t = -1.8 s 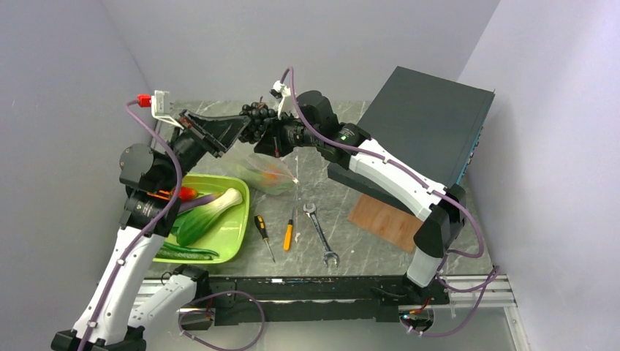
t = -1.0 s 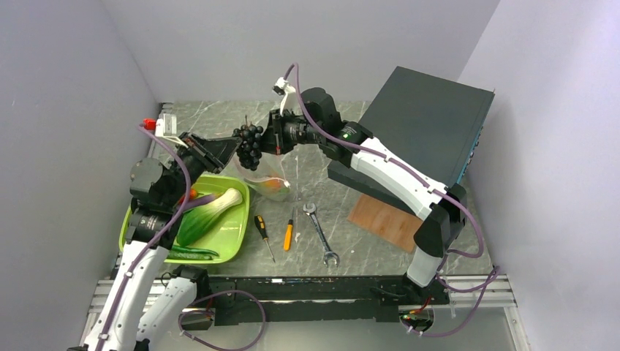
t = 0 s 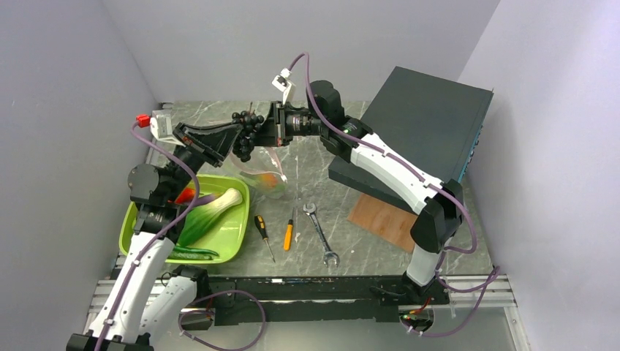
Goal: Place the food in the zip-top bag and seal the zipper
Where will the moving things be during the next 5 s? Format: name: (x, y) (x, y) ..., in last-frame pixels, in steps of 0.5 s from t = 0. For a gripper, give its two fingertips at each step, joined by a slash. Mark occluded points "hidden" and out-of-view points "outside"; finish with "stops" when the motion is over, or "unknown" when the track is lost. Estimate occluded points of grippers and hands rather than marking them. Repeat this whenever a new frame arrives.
bunch of dark grapes: (246, 134) (249, 145) (253, 157) (264, 171) (271, 178) stops
red-yellow pear-shaped fruit: (182, 195) hidden (182, 195) (182, 195) hidden hidden hidden (181, 195) (182, 181) (183, 175) (180, 194)
robot's left gripper: (239, 123)/(240, 124) (237, 147)/(238, 147) (235, 140)/(236, 140) (222, 150)/(239, 143) (205, 163)/(224, 155) (185, 206)/(210, 190) (169, 205)/(189, 191) (172, 202)/(189, 193) (178, 199)/(185, 195) (185, 176)/(186, 175) (176, 175)/(193, 166)
robot's right gripper: (248, 142)/(248, 142) (256, 136)/(256, 136) (254, 134)/(254, 134) (255, 136)/(255, 136) (260, 138)/(260, 138) (264, 137)/(264, 137) (265, 138)/(265, 138) (265, 139)/(265, 139) (262, 142)/(262, 142) stops

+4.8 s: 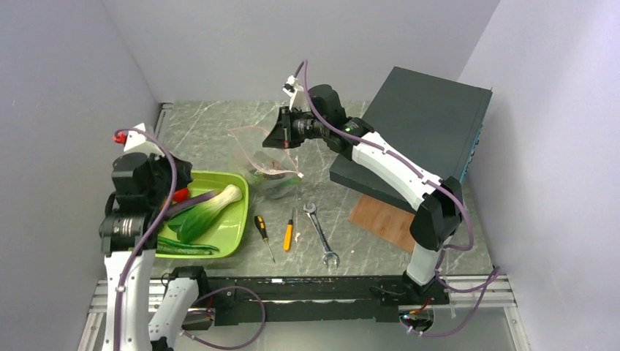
red-yellow pear-shaped fruit: (179, 195) (182, 193) (182, 193) (180, 192) (198, 169) (243, 149) (264, 163) (269, 175) (264, 181) stops
robot's left gripper: (189, 163)/(190, 163) (169, 185)/(192, 170) (168, 191)/(189, 183) (174, 189)/(182, 186) (177, 162)/(185, 158) (249, 153)/(254, 154) (249, 162)/(255, 161) (234, 159)/(256, 151) (167, 169)/(198, 156) (140, 205)/(167, 191) (143, 201)/(169, 187)

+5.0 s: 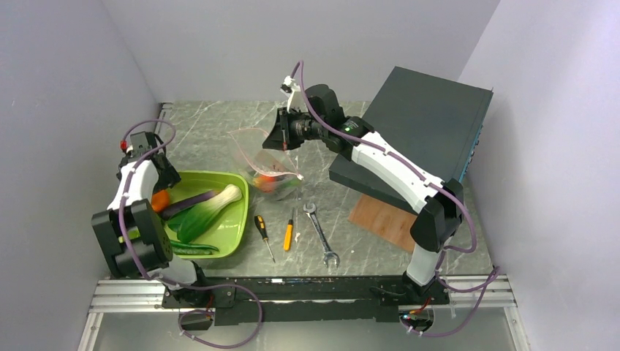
orange fruit: (159, 200) (159, 196) (160, 193) (183, 178) (209, 166) (235, 153) (244, 159) (248, 166) (251, 166) stops
robot's left gripper: (143, 202)/(169, 188) (147, 206)/(172, 194) (151, 201)/(171, 190) (191, 178)/(211, 169) (234, 156)/(247, 161) (245, 154)/(257, 155) (234, 169)/(252, 160) (230, 162)/(248, 150) (224, 171)/(231, 166) (229, 162)/(236, 159) (236, 158)/(236, 158)

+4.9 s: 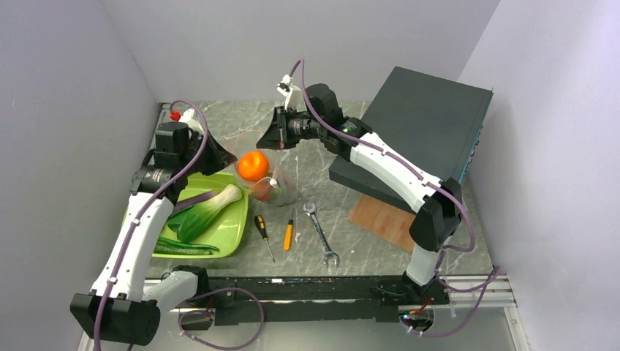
clear zip-top bag: (263, 171) (267, 161) (268, 159) (269, 160) (269, 160) (269, 161) (265, 164) (265, 165) stops
orange fruit: (253, 166) (269, 164) (274, 162) (274, 162) (274, 162) (274, 163) stops
round green fruit: hidden (151, 223) (151, 223) (151, 223) (151, 223) (151, 221) hidden (253, 149) (256, 160) (260, 177) (263, 183)
robot's left gripper: (236, 158)/(236, 158) (226, 156)/(229, 154) (171, 180)/(198, 167) (133, 226)/(158, 206) (136, 238)/(154, 215) (146, 231)/(158, 214) (170, 199)/(185, 185) (230, 159)/(241, 160) (239, 151)/(255, 151) (222, 157)/(247, 153) (238, 170)/(248, 167)
robot's right gripper: (258, 145)/(258, 145) (269, 130)/(270, 130) (271, 132)/(271, 132) (271, 135)/(272, 135) (270, 135)/(271, 135) (269, 136)/(270, 136) (264, 142)/(265, 142) stops

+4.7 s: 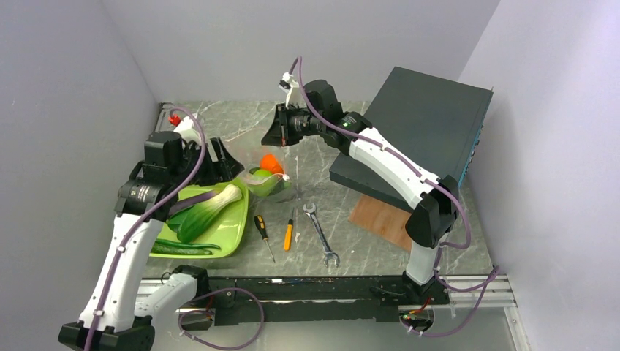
clear zip-top bag: (263, 167) (262, 171) (262, 175) (263, 175) (263, 175) (265, 178) (268, 182) (268, 184) (268, 187) stops
bunch of dark grapes: (280, 191) hidden hidden hidden hidden hidden (288, 208) stops
red-yellow pear-shaped fruit: hidden hidden (252, 184) (252, 184) (252, 183) (255, 190) (259, 199) stops
orange fruit: (271, 165) (270, 167) (269, 169) (269, 168) (268, 167) (269, 173) (270, 181) (269, 185) (268, 188) (268, 190) (267, 192)
round green fruit: (262, 181) (265, 185) (268, 189) (269, 188) (270, 187) (272, 193) (275, 200) stops
robot's left gripper: (223, 170)/(243, 166) (244, 166)/(244, 166) (245, 162)/(245, 162) (247, 161)/(247, 161) (247, 163)/(247, 163) (241, 164)/(244, 163) (234, 142)/(255, 170) (281, 157)/(285, 186) (277, 174)/(277, 174) (276, 167)/(279, 184) (290, 163)/(291, 184)
robot's right gripper: (263, 142)/(263, 142) (263, 151)/(267, 149) (289, 172)/(306, 156) (285, 207)/(299, 182) (288, 194)/(303, 174) (285, 180)/(286, 179) (280, 175)/(281, 173) (281, 182)/(282, 180) (288, 193)/(294, 180) (291, 184)/(291, 183) (289, 186)/(290, 186)

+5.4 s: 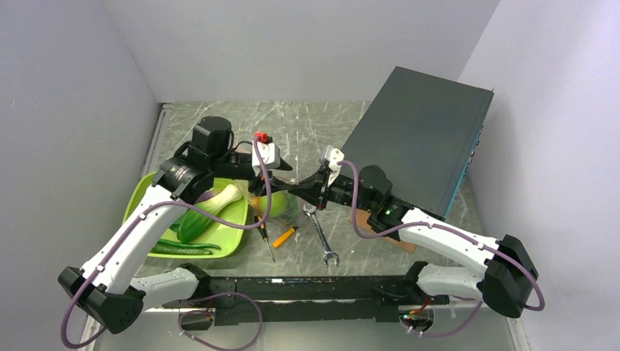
red-yellow pear-shaped fruit: (259, 204) (259, 204) (259, 204) (259, 204) (259, 204) (261, 205) (263, 207) (265, 209) (268, 212) stops
round green fruit: (273, 204) (273, 204) (273, 204) (273, 203) (272, 201) (273, 203) (276, 204) (279, 204) (283, 205) stops
robot's left gripper: (292, 170)/(293, 187) (293, 176)/(293, 183) (293, 182)/(293, 182) (292, 180)/(292, 180) (275, 176)/(275, 176) (275, 177)/(275, 177) (277, 180)/(277, 180) (276, 178)/(276, 178) (254, 169)/(254, 169) (221, 164)/(221, 164) (187, 155)/(212, 168)
robot's right gripper: (289, 187)/(289, 187) (289, 188)/(289, 187) (286, 190)/(289, 184) (286, 183)/(286, 183) (295, 175)/(295, 175) (288, 182)/(291, 175) (281, 182)/(282, 181) (280, 178)/(280, 178) (305, 172)/(305, 171) (308, 171)/(308, 171) (296, 160)/(297, 159)

